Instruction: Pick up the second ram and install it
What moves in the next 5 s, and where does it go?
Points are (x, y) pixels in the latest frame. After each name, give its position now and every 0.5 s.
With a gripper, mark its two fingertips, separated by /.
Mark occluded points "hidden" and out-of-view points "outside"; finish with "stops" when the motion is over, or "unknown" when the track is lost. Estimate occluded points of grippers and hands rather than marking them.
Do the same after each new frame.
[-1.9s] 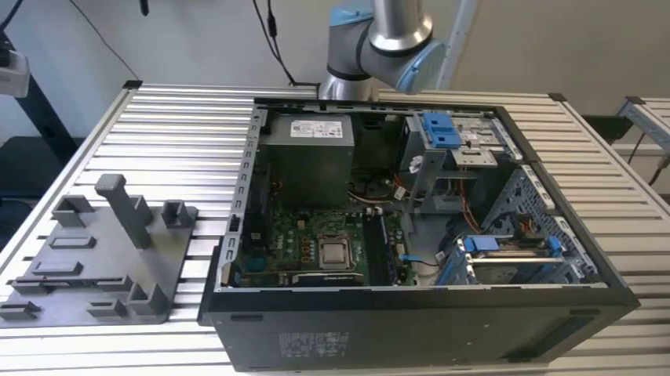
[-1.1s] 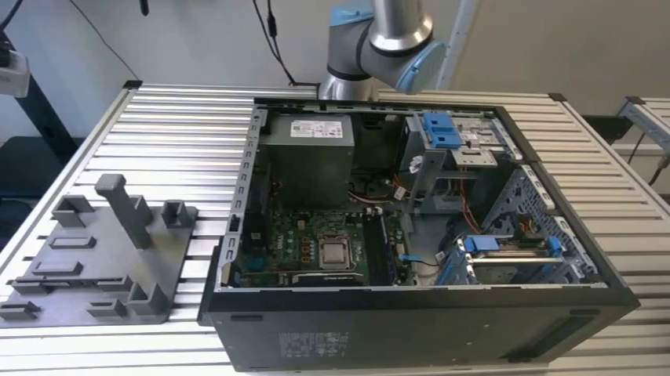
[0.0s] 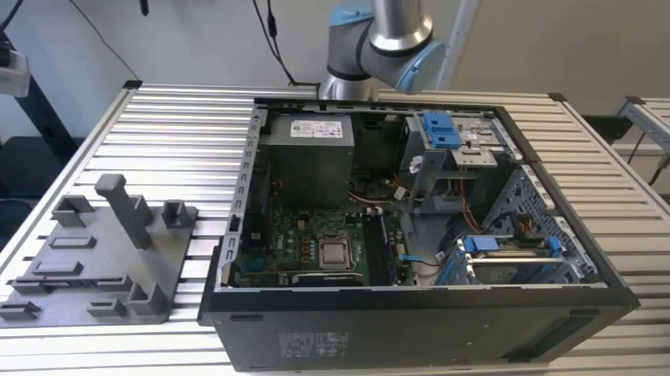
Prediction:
gripper: outside (5, 202)/outside (10, 207)/outside (13, 209)/outside (13, 209)/outside (15, 210)/(1, 230) (17, 212)/(3, 232) (21, 215)/(8, 234) (27, 219)/(14, 238) (32, 223)/(20, 242) (37, 226)/(25, 245)

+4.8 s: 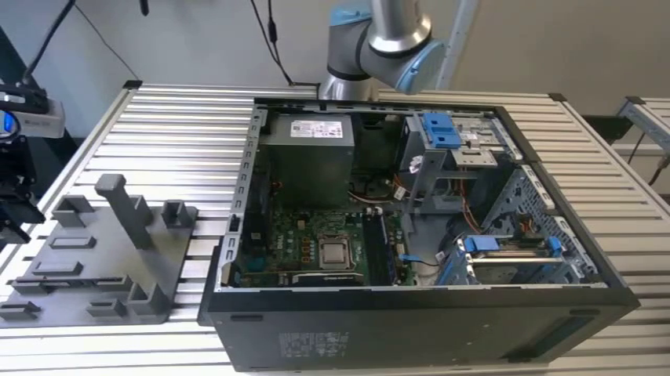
gripper: (35, 225)/(23, 244) (38, 227)/(26, 246) (38, 227)/(27, 247) (40, 229)/(28, 248) (43, 232)/(32, 251) (47, 237)/(36, 256) (49, 244)/(39, 263) (52, 250)/(42, 269) (55, 253)/(45, 272) (57, 257)/(48, 276) (59, 261)/(51, 279)

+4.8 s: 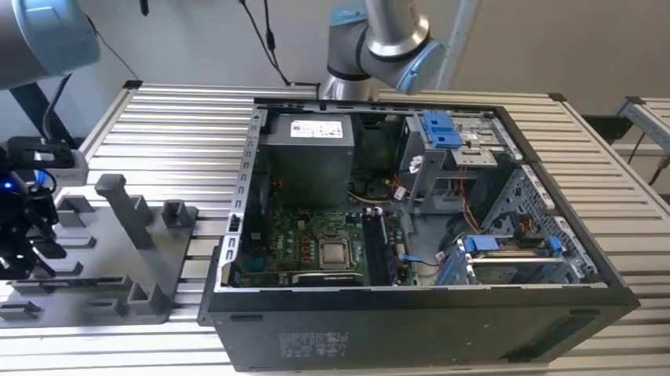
gripper: (58, 260)/(50, 278) (61, 263)/(53, 281) (65, 266)/(58, 285) (68, 268)/(62, 286) (67, 270)/(61, 288) (66, 272)/(60, 291) (68, 274)/(61, 292) stops

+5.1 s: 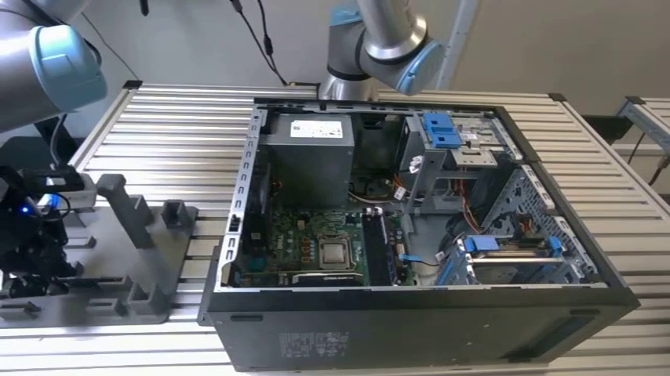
RAM module: (71, 283) (71, 283) (70, 282) (70, 282) (70, 282) (70, 282) (64, 276) (56, 268) (48, 260) (40, 252) (31, 243)
gripper: (70, 278)/(64, 296) (69, 283)/(66, 291) (68, 285)/(66, 289) (68, 285)/(66, 288) (68, 286)/(66, 288) (68, 286)/(66, 288) (63, 282)/(62, 284) (54, 273)/(53, 276) (45, 265)/(43, 268) (37, 257)/(35, 260) (28, 249)/(27, 252)

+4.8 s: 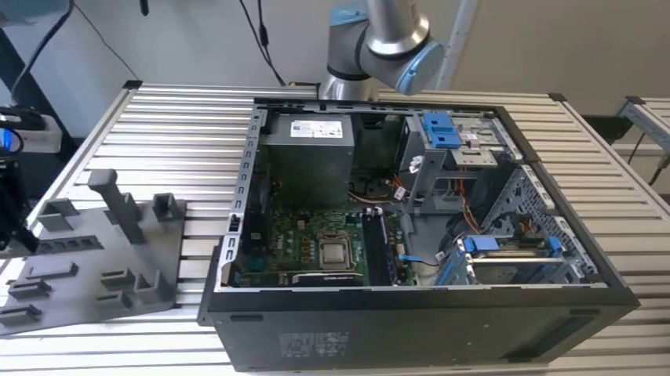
RAM module: (36, 248) (24, 237) (13, 225) (2, 213) (1, 197) (0, 180) (0, 173) stops
gripper: (32, 253)/(31, 256) (21, 242)/(20, 245) (9, 231)/(7, 234) outside outside outside outside outside outside outside outside

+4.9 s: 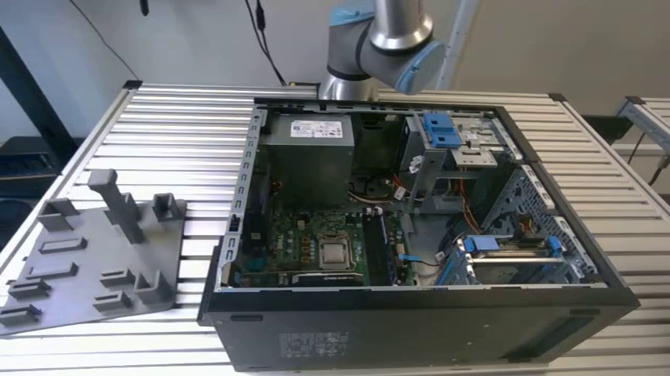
RAM module: (0, 168) (12, 169) (24, 169) (42, 169) (61, 169) (81, 169) (83, 169) (91, 169) (103, 169) (114, 169) (125, 170)
gripper: outside outside (5, 174)/(3, 177) (30, 173)/(29, 177) (49, 173)/(47, 176) (70, 173)/(69, 176) (74, 173)/(73, 176) (80, 173)/(79, 176) (94, 173)/(93, 176) (107, 173)/(106, 176) (123, 173)/(122, 176)

